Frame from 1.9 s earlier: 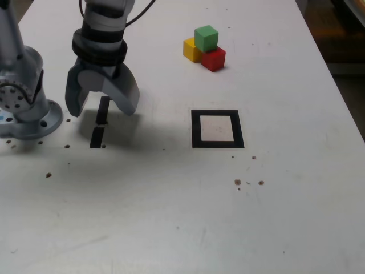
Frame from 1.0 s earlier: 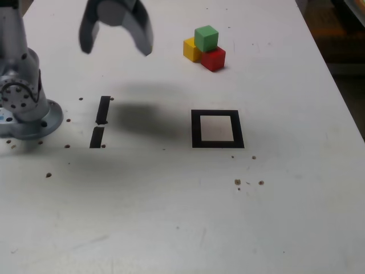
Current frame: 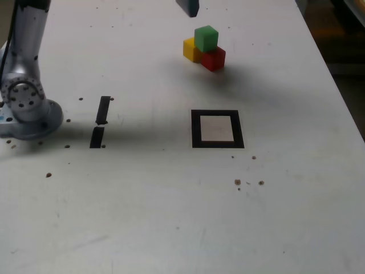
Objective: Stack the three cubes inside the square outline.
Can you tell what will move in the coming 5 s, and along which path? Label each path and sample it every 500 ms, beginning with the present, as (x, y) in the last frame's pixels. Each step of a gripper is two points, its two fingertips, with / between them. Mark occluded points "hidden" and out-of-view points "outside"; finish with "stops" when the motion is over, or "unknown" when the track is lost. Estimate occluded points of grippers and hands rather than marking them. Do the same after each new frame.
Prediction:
green cube: (206, 38) (206, 38) (206, 38) (212, 44) (227, 57) (243, 71) (249, 80) (249, 86) stops
gripper: outside/(193, 5) (223, 20)/(191, 24) (223, 35)/(195, 38) (207, 43)/(194, 45) (209, 27)/(201, 28) (248, 78)/(237, 78) (254, 84)/(241, 84) (278, 84)/(239, 82) (247, 24)/(212, 34) (231, 35)/(205, 50) (226, 45)/(204, 57)

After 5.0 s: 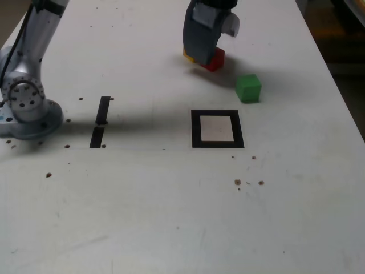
red cube: (212, 58) (212, 58) (214, 55) (216, 45) (217, 81) (224, 112) (220, 118) (218, 122) stops
gripper: (226, 45)/(204, 57) (226, 56)/(211, 65) (217, 60)/(211, 63) (220, 42)/(214, 45) (222, 80)/(212, 80) (229, 113)/(219, 112) (228, 123)/(216, 122) (255, 120)/(205, 115) (221, 30)/(173, 34) (206, 23)/(173, 29) (208, 39)/(179, 43)

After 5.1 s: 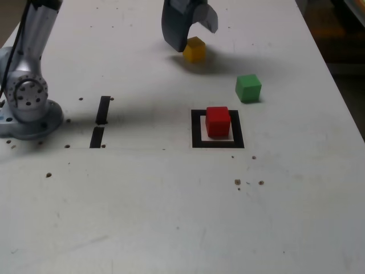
yellow cube: (194, 50) (193, 50) (193, 45) (211, 49) (222, 92) (221, 100) (220, 102) (222, 104) (219, 105) stops
gripper: (207, 40)/(181, 45) (197, 52)/(188, 54) (191, 37)/(184, 39) (217, 42)/(205, 43) (229, 96)/(217, 95) (221, 102)/(210, 101) (225, 102)/(214, 101) (229, 105)/(215, 104) (234, 105)/(214, 104) (259, 106)/(209, 102) (252, 98)/(202, 93)

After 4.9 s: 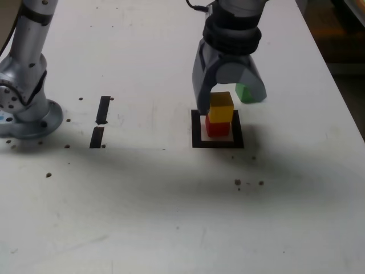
green cube: (249, 88) (249, 88) (249, 88) (249, 88) (249, 88) (240, 56) (224, 53) (218, 75) (221, 88) stops
gripper: (260, 104)/(209, 101) (262, 47)/(210, 44) (261, 74)/(221, 69) (272, 80)/(235, 78) (254, 90)/(240, 90) (241, 59)/(232, 58) (229, 46)/(220, 46) (215, 77)/(206, 76) (224, 91)/(215, 90) (224, 91)/(214, 90) (231, 92)/(213, 90)

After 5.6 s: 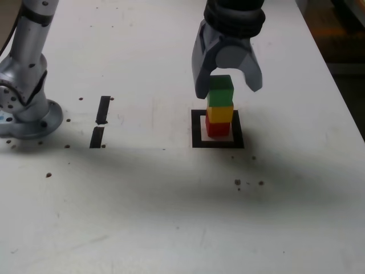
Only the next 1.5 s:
gripper: (261, 91)/(209, 85) (230, 49)/(171, 44) (178, 54)/(121, 55) (125, 112)/(74, 102)

